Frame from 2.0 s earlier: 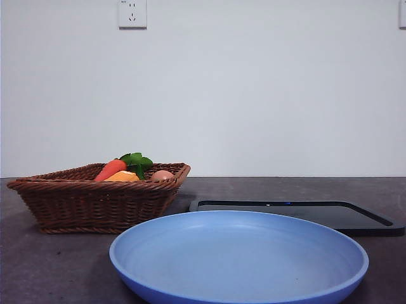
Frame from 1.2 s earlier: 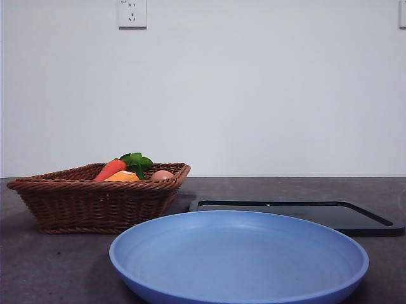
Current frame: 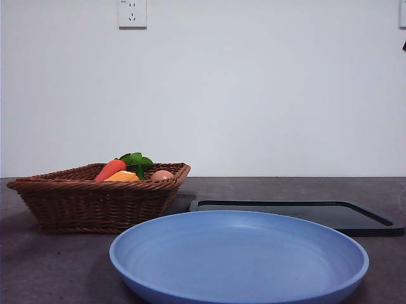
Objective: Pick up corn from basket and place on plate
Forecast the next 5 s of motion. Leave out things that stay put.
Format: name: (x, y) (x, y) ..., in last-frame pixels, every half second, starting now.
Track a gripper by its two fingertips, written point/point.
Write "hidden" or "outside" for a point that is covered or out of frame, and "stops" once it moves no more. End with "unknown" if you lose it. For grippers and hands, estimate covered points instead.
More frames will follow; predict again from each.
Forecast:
blue plate: (239, 261) (239, 261) (238, 261) (249, 230) (283, 117) (293, 51) (294, 57) (273, 96) (225, 136) (231, 141) (232, 143)
orange-yellow corn cob: (119, 185) (119, 185) (119, 185) (119, 185) (119, 185) (119, 185) (115, 176) (125, 111) (181, 81) (209, 124) (211, 130)
left gripper: outside outside outside outside (47, 122)/(90, 102) (97, 180)/(137, 180) (94, 181)/(130, 183) (107, 117)/(143, 119) (161, 89)/(202, 91) (184, 127)/(230, 133) (182, 131)/(236, 133)
right gripper: outside (329, 142)/(361, 166) (308, 232)/(336, 238) (328, 210)/(337, 211) (363, 97)/(371, 101) (378, 40)/(384, 43) (373, 44)/(379, 48) (343, 82)/(349, 86) (292, 134)/(297, 136) (298, 138)/(302, 140) (299, 140)/(304, 142)

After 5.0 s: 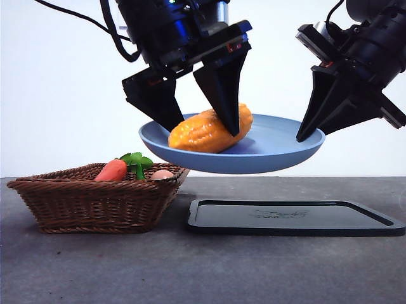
blue plate: (232, 143) (233, 140) (267, 154) (279, 191) (278, 203) stops
orange-yellow corn cob: (211, 130) (225, 126) (277, 148) (286, 187) (283, 198) stops
left gripper: (181, 132)/(235, 135) (194, 105)/(242, 92) (198, 71)/(245, 53) (197, 68)/(245, 49) (197, 68)/(245, 49) (200, 67)/(241, 51) (211, 63)/(225, 57) (233, 41)/(238, 39) outside outside outside
right gripper: (299, 140)/(304, 142) (300, 140)/(305, 142) (331, 148)/(335, 151) (335, 188)/(341, 194) (333, 179)/(350, 193) (345, 113)/(366, 126) (365, 61)/(375, 67) (365, 40)/(371, 44) (352, 34)/(357, 39) (340, 26)/(345, 31) (330, 17)/(335, 22)

